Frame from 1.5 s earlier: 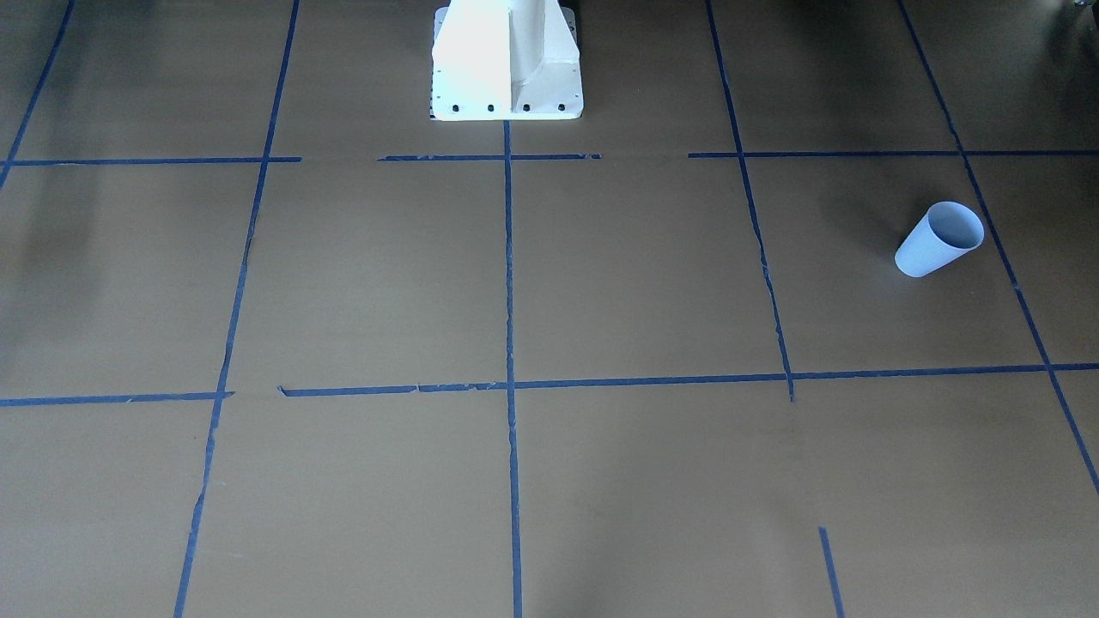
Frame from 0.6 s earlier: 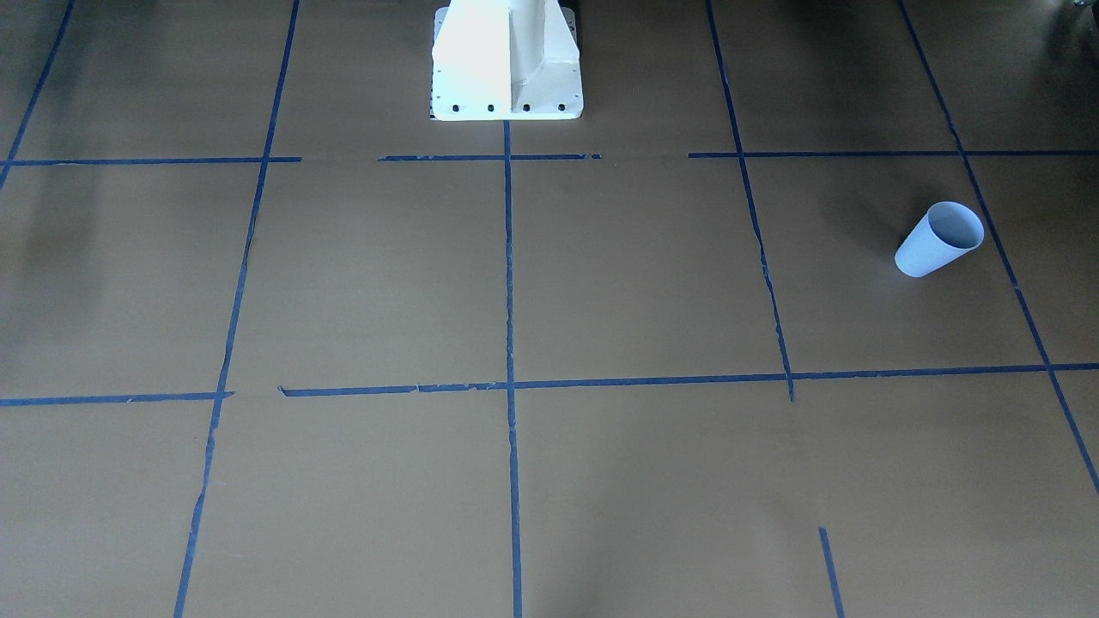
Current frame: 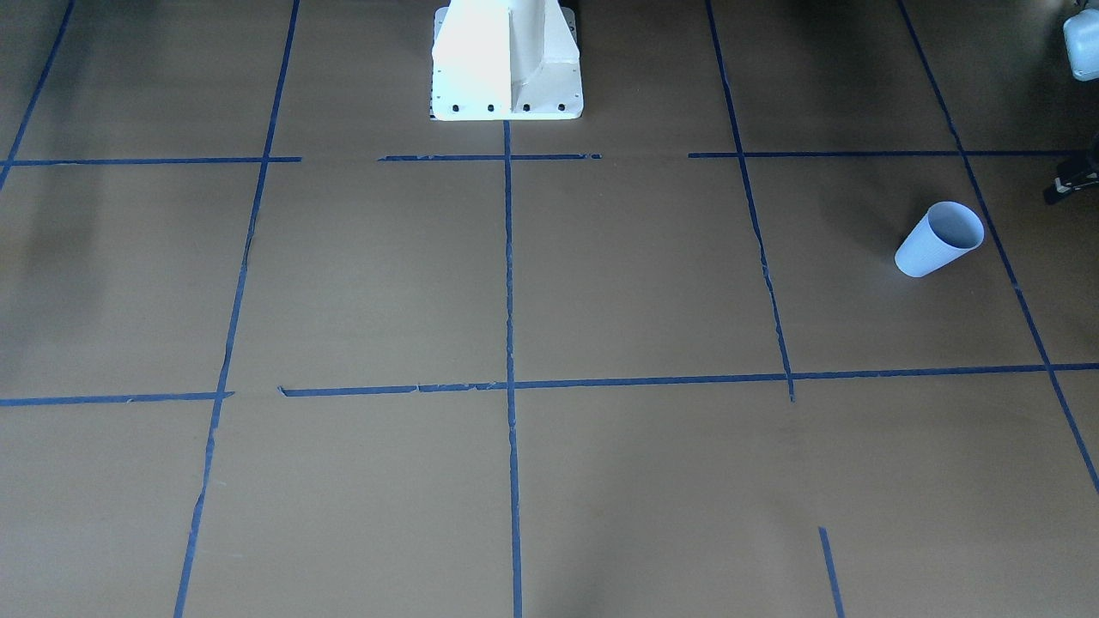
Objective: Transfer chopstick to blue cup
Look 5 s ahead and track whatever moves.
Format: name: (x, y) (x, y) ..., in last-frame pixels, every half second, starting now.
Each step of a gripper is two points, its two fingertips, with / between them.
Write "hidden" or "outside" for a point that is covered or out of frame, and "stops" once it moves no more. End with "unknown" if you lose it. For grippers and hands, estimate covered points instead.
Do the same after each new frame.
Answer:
blue plastic cup: (938, 239) (938, 239) (935, 239) (870, 238) (804, 237) (739, 237) (565, 240) (517, 240) (503, 240) stops
robot's left gripper: outside/(1048, 199) (1050, 212)/(994, 205) (1017, 229)/(964, 220) (987, 243)/(954, 237) (938, 255)/(936, 255) (767, 240)/(765, 240) (574, 234)/(571, 234) (540, 241)/(537, 241) (533, 234)/(529, 234) (553, 220)/(515, 218) (606, 197)/(543, 192)

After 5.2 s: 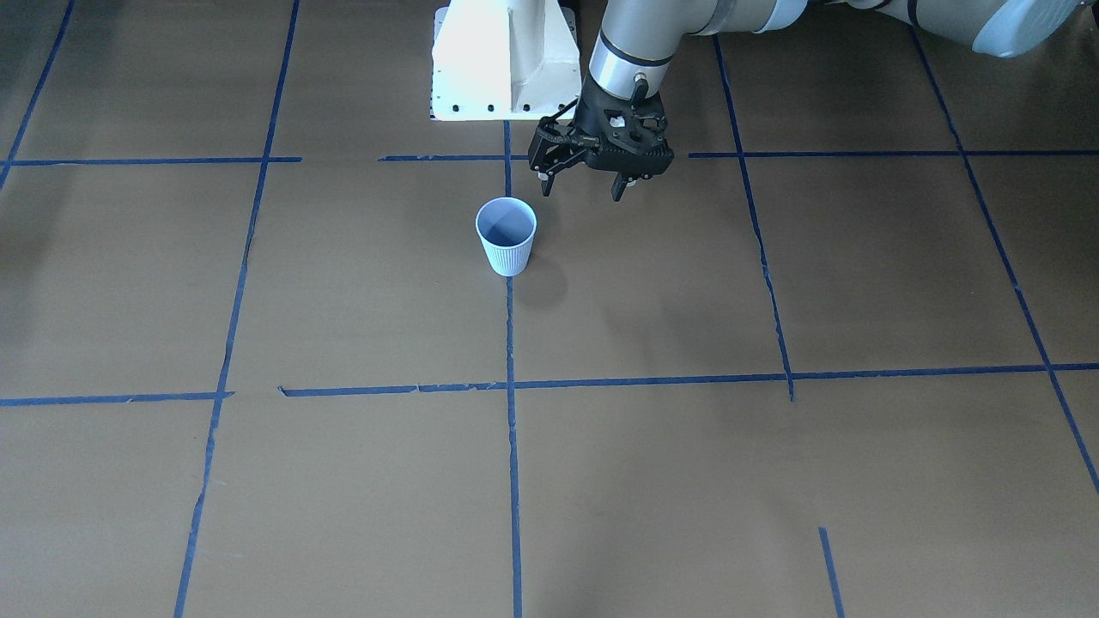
robot's left gripper: (611, 198)/(548, 193) (620, 199)/(557, 196) (628, 199)/(566, 196) (629, 196)/(566, 192) (632, 193)/(569, 189) (632, 192)/(569, 187) (635, 195)/(572, 190) (636, 198)/(573, 194) (633, 196)/(570, 192) stops
robot's right gripper: outside outside outside outside outside outside outside outside outside outside (146, 89)/(141, 90)

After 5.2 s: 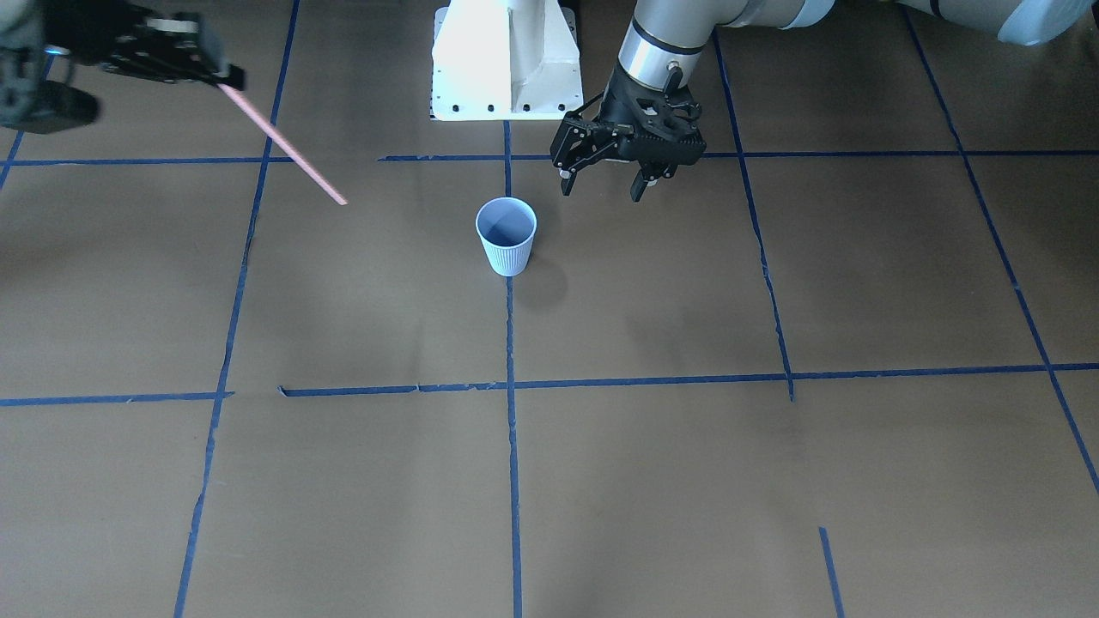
pink chopstick: (282, 143) (350, 162) (418, 181) (486, 201) (480, 204) stops
robot's left gripper: (630, 199)/(568, 193) (686, 223)/(621, 222) (769, 236)/(704, 235) (790, 240)/(726, 239) (800, 240)/(737, 238) (916, 242)/(851, 234) outside/(1035, 225) outside outside outside outside
robot's right gripper: (255, 87)/(249, 89) (401, 106)/(395, 107) (452, 140)/(445, 142) (475, 165)/(469, 166) (486, 171)/(442, 174) (279, 211)/(221, 204) outside outside outside stops

